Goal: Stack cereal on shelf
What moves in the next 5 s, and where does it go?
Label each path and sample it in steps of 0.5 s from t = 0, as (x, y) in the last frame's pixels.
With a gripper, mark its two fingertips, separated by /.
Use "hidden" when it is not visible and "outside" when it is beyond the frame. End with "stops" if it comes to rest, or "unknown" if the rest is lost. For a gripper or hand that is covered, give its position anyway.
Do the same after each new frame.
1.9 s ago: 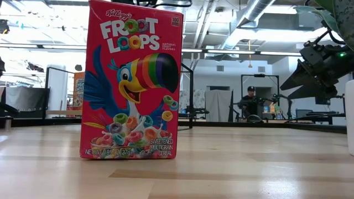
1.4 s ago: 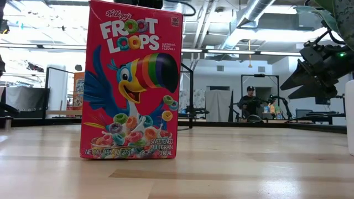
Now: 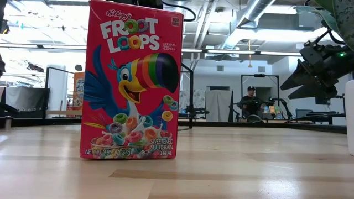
robot's left gripper: (137, 60)/(137, 60) (136, 61)/(136, 61) (136, 60)/(136, 60) (131, 25)/(131, 25) outside outside outside outside stops

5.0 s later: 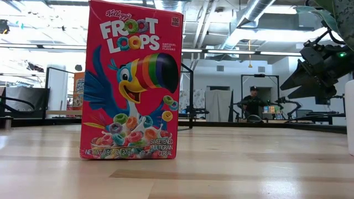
robot's left gripper: outside outside outside (81, 1)/outside (123, 36)/(118, 34) (115, 45)/(107, 44) (115, 50)/(107, 48) (113, 57)/(105, 56) (117, 58)/(109, 57) (115, 62)/(106, 62) (115, 62)/(107, 62)

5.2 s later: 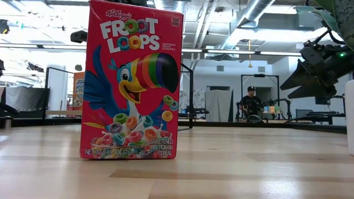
robot's left gripper: (115, 63)/(107, 62) (117, 62)/(107, 62) (119, 58)/(107, 57) (125, 39)/(117, 39) (132, 39)/(132, 39) (125, 54)/(125, 54) (123, 56)/(123, 56) (122, 56)/(122, 56) (125, 52)/(125, 52) outside outside

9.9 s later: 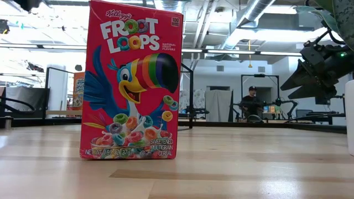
red Froot Loops cereal box: hidden (0, 87) (42, 79) (67, 74) hidden hidden hidden hidden hidden hidden hidden
robot's left gripper: outside outside (39, 38)/(34, 28) (93, 41)/(92, 32) (133, 27)/(129, 24) (139, 41)/(132, 40) (145, 53)/(137, 51) (145, 60)/(138, 59) (147, 63)/(140, 62) stops

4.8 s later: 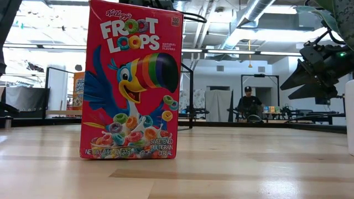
robot's left gripper: (148, 63)/(140, 63) (149, 63)/(141, 62) (151, 63)/(143, 63) (152, 63)/(145, 62) (152, 63)/(145, 62) (152, 62)/(145, 62) (153, 61)/(146, 61) (155, 61)/(147, 61) (155, 60)/(149, 60) (153, 61)/(142, 61) (155, 39)/(150, 37)

